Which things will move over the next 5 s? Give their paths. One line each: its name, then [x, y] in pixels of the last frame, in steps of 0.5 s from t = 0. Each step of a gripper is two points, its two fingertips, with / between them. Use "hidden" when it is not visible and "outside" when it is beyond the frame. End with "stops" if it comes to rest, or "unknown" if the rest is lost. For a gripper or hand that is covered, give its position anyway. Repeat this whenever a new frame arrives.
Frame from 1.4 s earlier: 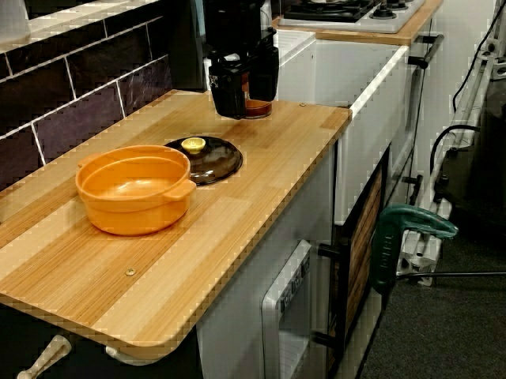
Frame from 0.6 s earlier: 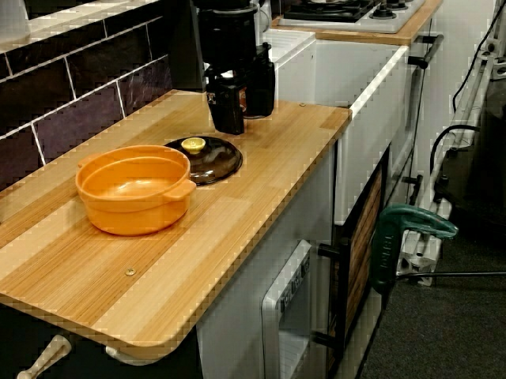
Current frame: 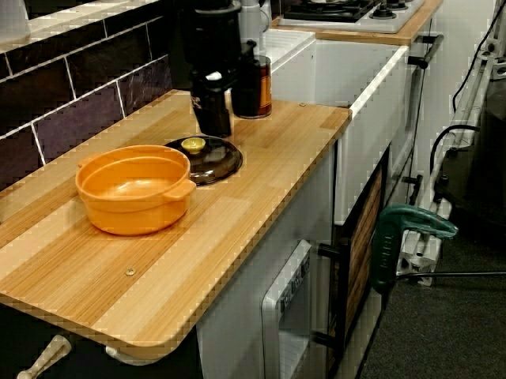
orange pot: [135, 189] [135, 189] [135, 189] [135, 189] [135, 189] [138, 189] [141, 188] [141, 182] [138, 171] [134, 133] [129, 96]
black robot gripper: [218, 135]/[246, 115] [199, 135]/[227, 114] [179, 136]/[209, 112] [168, 142]/[198, 116] [163, 152]/[192, 123] [166, 163]/[189, 139] [168, 173]/[185, 155] [167, 168]/[180, 152] [163, 152]/[174, 138] [160, 116]/[171, 103] [156, 81]/[168, 69]

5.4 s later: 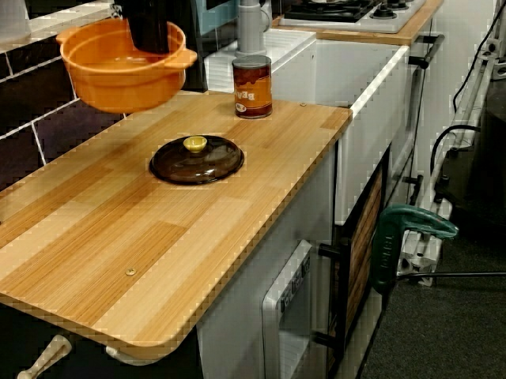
orange pot: [125, 66] [122, 34] [119, 2] hidden hidden hidden hidden hidden [272, 2] [265, 12] [257, 23]

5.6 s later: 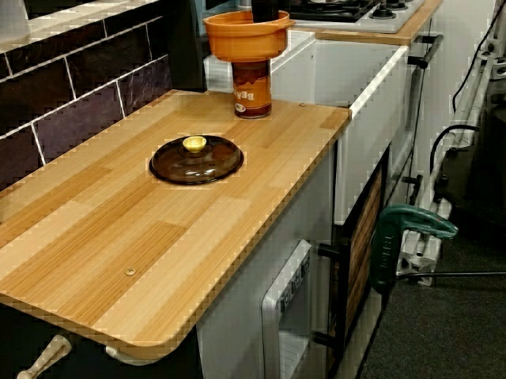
orange pot: [248, 36] [249, 38] [253, 43] [255, 45] [255, 45] [255, 45] [255, 45] [255, 45] [255, 45] [258, 35] [257, 15]
black robot gripper: [266, 21]/[274, 15] [266, 24]/[275, 18] [268, 32]/[285, 23] outside outside outside outside outside [224, 64]/[251, 43] [230, 46]/[247, 33] [234, 36]/[245, 26]

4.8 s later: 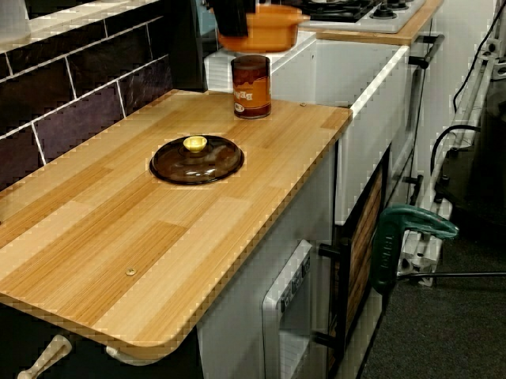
orange pot: [260, 28] [243, 6] [191, 23] [139, 40] [109, 101] [92, 162] [110, 179] [117, 186] stops
black robot gripper: [234, 36]/[245, 26] outside outside [100, 62]/[114, 47] [82, 126]/[95, 109] [68, 194]/[81, 174] [91, 214]/[104, 194] [108, 188]/[126, 167] [123, 132]/[148, 109] [139, 90]/[170, 67] [160, 105]/[191, 86]

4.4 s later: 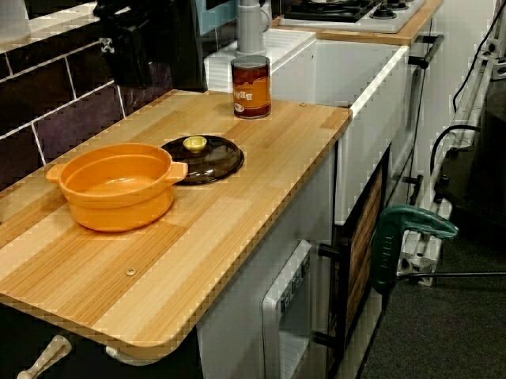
orange pot: [117, 186] [117, 186] [117, 186] [117, 186] [117, 186] [117, 186] [117, 186] [117, 186] [117, 186] [110, 191] [104, 196]
brown transparent lid with yellow knob: [197, 159] [197, 159] [197, 159] [197, 159] [197, 159] [194, 160] [194, 158] [198, 152] [202, 145] [184, 128] [165, 110]
black robot gripper: [134, 87]/[166, 63] [155, 102]/[187, 82] [177, 118]/[208, 101] [190, 135]/[220, 119] [198, 154]/[228, 137] [187, 158]/[216, 140] [182, 157]/[210, 139] [190, 149]/[212, 133] [197, 141]/[215, 126] [179, 122]/[198, 108] [161, 104]/[180, 90]

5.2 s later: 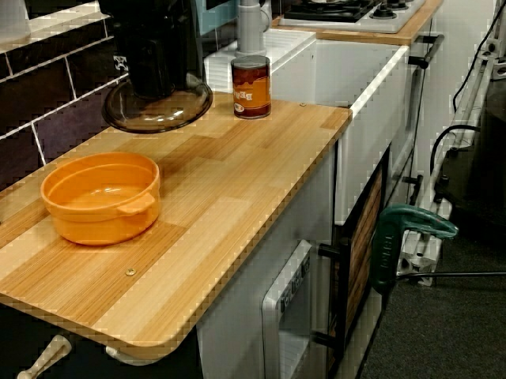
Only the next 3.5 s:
brown transparent lid with yellow knob: [157, 103] [141, 120] [125, 137] [109, 155] [103, 166] [100, 174] [97, 176] [95, 178]
black robot gripper: [153, 97]/[173, 83] [137, 115]/[157, 99] [121, 132]/[142, 116] [104, 150]/[126, 132] [98, 161]/[119, 143] [94, 169]/[117, 150] [92, 173]/[120, 148] [91, 178]/[123, 147]

